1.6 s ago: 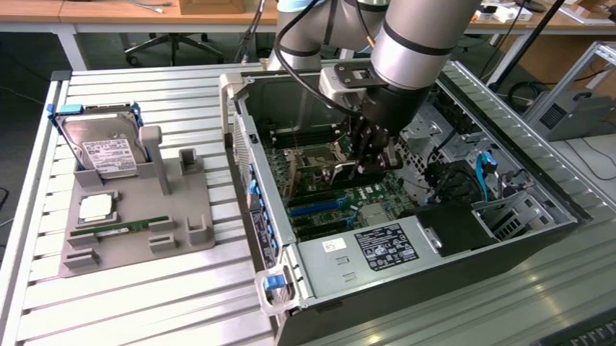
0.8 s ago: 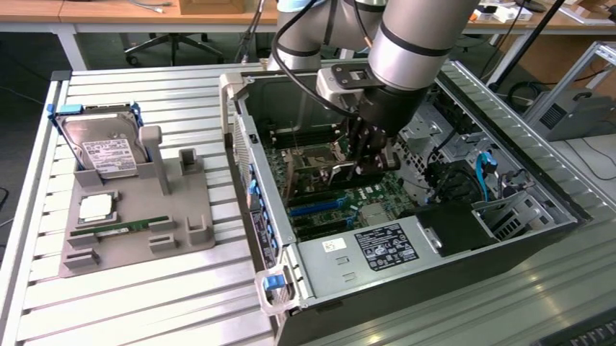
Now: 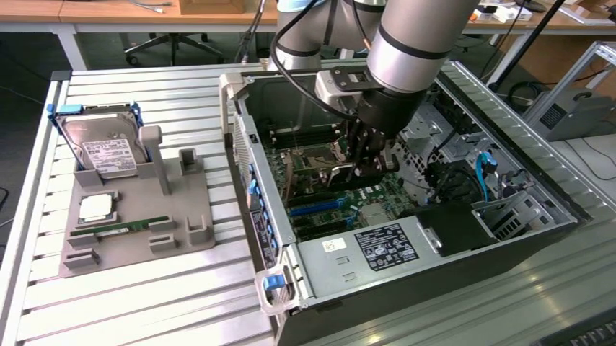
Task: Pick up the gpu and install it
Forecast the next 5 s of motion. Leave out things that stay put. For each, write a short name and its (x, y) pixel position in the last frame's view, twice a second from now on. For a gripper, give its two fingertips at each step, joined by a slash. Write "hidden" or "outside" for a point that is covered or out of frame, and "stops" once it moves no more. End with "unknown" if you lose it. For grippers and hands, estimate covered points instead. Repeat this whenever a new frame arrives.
graphics card: (336, 180) (335, 180) (334, 182) (333, 183) (332, 185) (332, 185) (332, 185) (331, 187) (330, 188) (327, 191) (325, 193)
gripper: (350, 167)/(354, 177) (350, 168)/(353, 177) (349, 170)/(352, 179) (347, 172)/(350, 181) (346, 173)/(349, 182) (346, 173)/(349, 183) (346, 173)/(349, 183) (345, 175)/(349, 184) (344, 177)/(347, 186) (339, 181)/(343, 190) (338, 183)/(341, 192)

